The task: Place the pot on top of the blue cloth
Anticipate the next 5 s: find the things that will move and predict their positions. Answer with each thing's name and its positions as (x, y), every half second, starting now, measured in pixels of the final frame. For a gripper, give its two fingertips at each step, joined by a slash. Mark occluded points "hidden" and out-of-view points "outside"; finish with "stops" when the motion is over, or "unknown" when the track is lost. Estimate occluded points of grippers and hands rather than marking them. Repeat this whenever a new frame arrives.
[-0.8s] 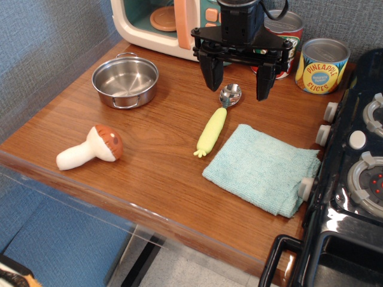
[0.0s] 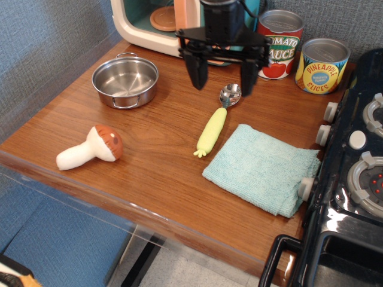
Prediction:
small steel pot: (125, 82) (125, 82) (125, 82) (124, 82) (121, 82) (118, 80) (142, 55) (212, 115) (244, 145) (248, 153) (251, 154)
black robot gripper: (199, 89)/(246, 96) (156, 68)/(197, 73) (139, 73)/(177, 77) (131, 93)/(164, 97) (138, 96)/(156, 100) (145, 93)/(154, 94) (173, 71)/(183, 74) (243, 139)/(250, 143) (271, 174)/(279, 178) (271, 184)/(280, 189) (257, 170)/(288, 188)

